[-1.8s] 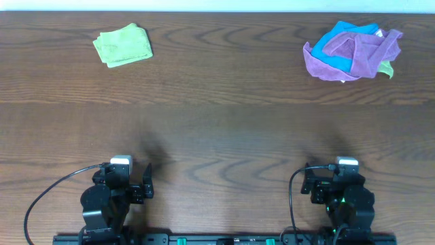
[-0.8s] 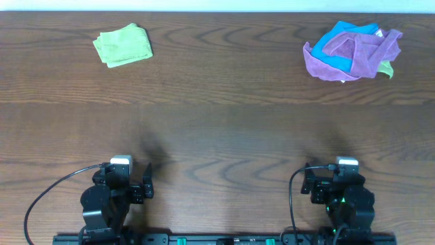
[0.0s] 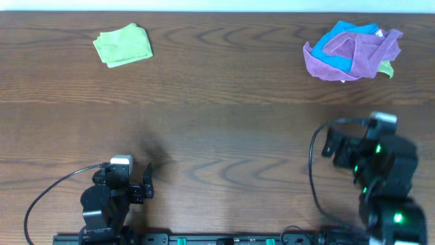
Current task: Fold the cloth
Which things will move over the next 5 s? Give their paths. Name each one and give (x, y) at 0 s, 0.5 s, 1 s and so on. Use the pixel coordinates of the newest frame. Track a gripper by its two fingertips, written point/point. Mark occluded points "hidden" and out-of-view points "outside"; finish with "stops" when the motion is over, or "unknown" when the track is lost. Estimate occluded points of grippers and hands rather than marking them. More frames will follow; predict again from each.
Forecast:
purple cloth: (365, 50) (365, 50) (365, 50) (365, 50) (365, 50) (365, 50) (364, 49) (349, 58) (300, 78) (234, 117) (211, 120)
robot's right gripper: (330, 126)/(369, 135) (344, 74)/(384, 85) (356, 45)/(393, 57) (369, 27)/(404, 40) (353, 45)/(381, 59) (356, 52)/(368, 58) (361, 56)/(361, 56) (345, 38)/(345, 38) (301, 57)/(301, 57) (234, 102)/(234, 102) (196, 143)/(196, 143)

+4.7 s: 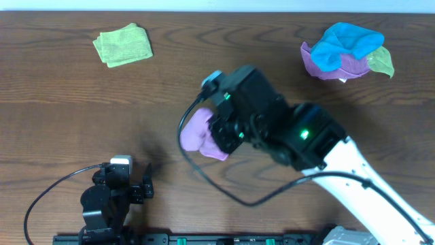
purple cloth: (206, 134) (214, 111) (222, 87) (224, 82) stops
robot's right gripper: (210, 124)/(210, 124) (205, 128)/(205, 128) (258, 49)/(290, 45) (245, 69)/(273, 71) (227, 93)/(249, 99) (204, 105)/(225, 112) (205, 107)/(225, 119) (208, 107)/(225, 120) (215, 105)/(229, 116) (218, 102)/(232, 112) (222, 101)/(233, 108)

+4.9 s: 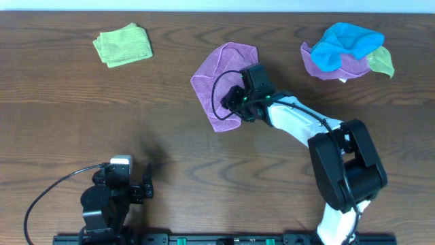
purple cloth: (224, 82) (222, 82) (224, 82) (235, 93) (244, 99) (249, 101) stops
robot's left gripper: (117, 163)/(150, 165) (117, 163)/(150, 165) (117, 163)/(150, 165) (116, 161)/(149, 163) (132, 163)/(160, 162) (152, 160)/(166, 151) (182, 149)/(196, 131) (196, 144)/(210, 127) (204, 142)/(220, 126) (213, 140)/(230, 123) (223, 134)/(223, 133)
robot's right gripper: (222, 101)/(233, 108) (226, 104)/(226, 104) (239, 101)/(239, 101) (276, 114)/(276, 114) (301, 114)/(301, 114) (300, 115)/(300, 115) (297, 115)/(297, 115) (295, 116)/(295, 116) stops

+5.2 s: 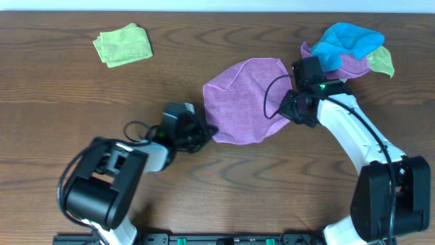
purple cloth: (247, 101) (232, 84) (231, 61) (230, 38) (228, 59) (226, 80) (224, 96) (222, 110) (221, 122) (222, 116) (222, 109)
robot's left gripper: (215, 129)/(216, 128) (197, 94)/(197, 93) (188, 36)/(188, 36) (187, 17)/(187, 16) (185, 47)/(186, 46) (188, 83)/(188, 83) (185, 119)/(186, 118) (185, 147)/(185, 147) (184, 161)/(185, 161) (185, 147)/(186, 147) (187, 117)/(187, 117)
robot's right gripper: (290, 113)/(290, 113) (268, 92)/(268, 92) (271, 39)/(271, 39) (282, 23)/(282, 23) (282, 50)/(282, 50) (279, 79)/(279, 79) (275, 108)/(275, 108) (269, 136)/(269, 136) (273, 157)/(273, 157) (273, 142)/(273, 142) (275, 118)/(275, 118)

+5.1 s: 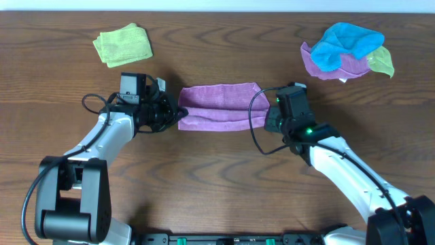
robot's left gripper: (187, 112)/(187, 112) (181, 95)/(181, 95) (180, 85)/(180, 85) (178, 84)/(178, 84) (178, 86)/(179, 86) (177, 89)/(179, 88) (164, 94)/(179, 82) (156, 91)/(174, 77) (166, 90)/(183, 76) (178, 90)/(203, 80) (183, 81)/(194, 78)
robot's right gripper: (276, 112)/(276, 112) (272, 99)/(272, 99) (272, 93)/(272, 93) (269, 87)/(269, 87) (268, 84)/(268, 84) (269, 87)/(272, 88) (271, 94)/(285, 96) (278, 92)/(295, 98) (276, 106)/(289, 115) (281, 114)/(293, 124) (277, 122)/(289, 131)

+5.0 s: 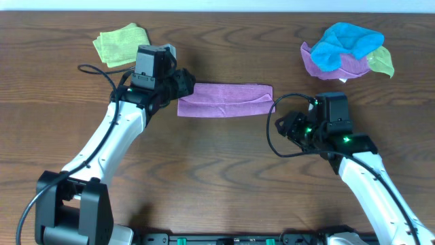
robot's left gripper: (183, 81)/(194, 78) (192, 88)/(193, 88) (196, 97)/(197, 96) stops
robot's right gripper: (277, 122)/(289, 131) (275, 117)/(287, 126) (273, 110)/(287, 121) (265, 110)/(277, 122) (258, 104)/(269, 118) (262, 101)/(271, 114) (267, 103)/(268, 104) (267, 101)/(267, 101) (268, 86)/(268, 86) (247, 85)/(247, 85) (228, 89)/(228, 89)

